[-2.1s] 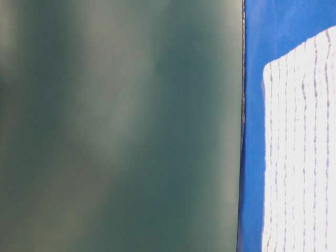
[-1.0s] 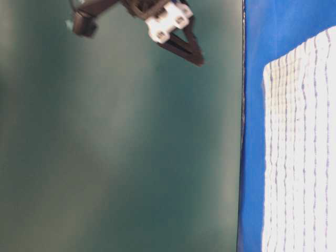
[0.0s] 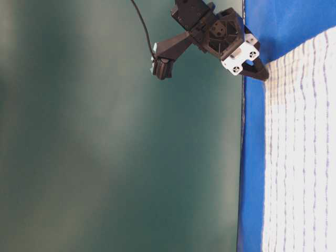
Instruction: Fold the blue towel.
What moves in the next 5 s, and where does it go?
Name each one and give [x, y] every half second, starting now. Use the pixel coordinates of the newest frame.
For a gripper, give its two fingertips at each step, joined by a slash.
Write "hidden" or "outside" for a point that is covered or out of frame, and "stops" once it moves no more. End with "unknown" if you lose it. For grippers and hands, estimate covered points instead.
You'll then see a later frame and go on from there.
white towel with blue stripes: [301, 150] [301, 149] [292, 150] [291, 150] [300, 145] [311, 139] [318, 139] stops
right gripper: [267, 78]/[266, 79] [260, 77]/[259, 78] [242, 78]/[241, 79] [241, 70]/[240, 71] [259, 55]/[257, 56] [285, 43]/[284, 45] [301, 45]/[298, 48] [288, 53]/[283, 58] [300, 57]/[296, 61] [311, 57]/[308, 60] [306, 57]/[305, 58]

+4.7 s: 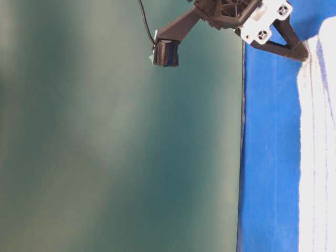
white towel with blue stripes: [319, 140] [319, 140] [282, 144] [263, 146] [253, 160] [257, 130] [258, 88] [267, 31] [283, 55] [289, 77] [295, 92]
right gripper: [307, 57]/[306, 59] [306, 56]/[304, 58] [236, 54]/[234, 56] [194, 56]/[192, 57] [188, 71]/[186, 72] [177, 97]/[176, 98] [179, 103]/[178, 105] [185, 68]/[183, 69] [209, 90]/[207, 91] [218, 105]/[216, 107] [222, 112]/[220, 114]
left gripper: outside outside outside outside outside outside [201, 71]/[195, 69] [231, 12]/[226, 12] [304, 44]/[299, 42] [329, 71]/[327, 71] [335, 91]/[325, 93]

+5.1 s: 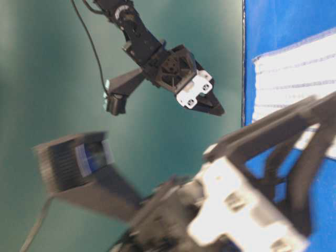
white towel with blue stripes: [299, 95] [299, 95] [299, 95] [299, 95] [299, 95] [299, 95] [299, 95] [298, 95] [296, 95] [290, 96] [285, 96]
right gripper: [224, 112]/[221, 114] [188, 77]/[186, 79] [169, 48]/[166, 49] [175, 40]/[171, 41] [199, 59]/[196, 60] [245, 66]/[242, 68] [248, 68]/[246, 70] [251, 70]/[250, 72] [252, 72]/[250, 73] [239, 72]/[238, 73] [233, 68]/[231, 69]
left gripper: [335, 94]/[314, 99] [221, 145]/[209, 145] [155, 184]/[149, 182] [160, 190]/[155, 188] [186, 151]/[182, 148] [236, 122]/[232, 120] [244, 123]/[241, 121] [252, 124]/[249, 123] [256, 126]/[252, 124] [239, 131]/[236, 129] [231, 135]/[227, 133]

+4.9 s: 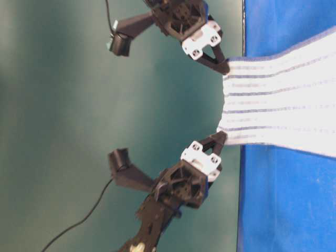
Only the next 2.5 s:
white towel with blue stripes: [285, 97] [289, 94] [301, 89] [312, 92] [316, 93] [316, 93]
right gripper: [229, 71]/[227, 73] [248, 53]/[246, 54] [276, 37]/[274, 39] [316, 37]/[314, 39] [334, 34]/[329, 39] [277, 19]/[272, 23]
left gripper: [226, 134]/[223, 132] [251, 138]/[248, 136] [290, 146]/[286, 143] [323, 155]/[322, 152] [335, 163]/[335, 158] [268, 198]/[261, 188]

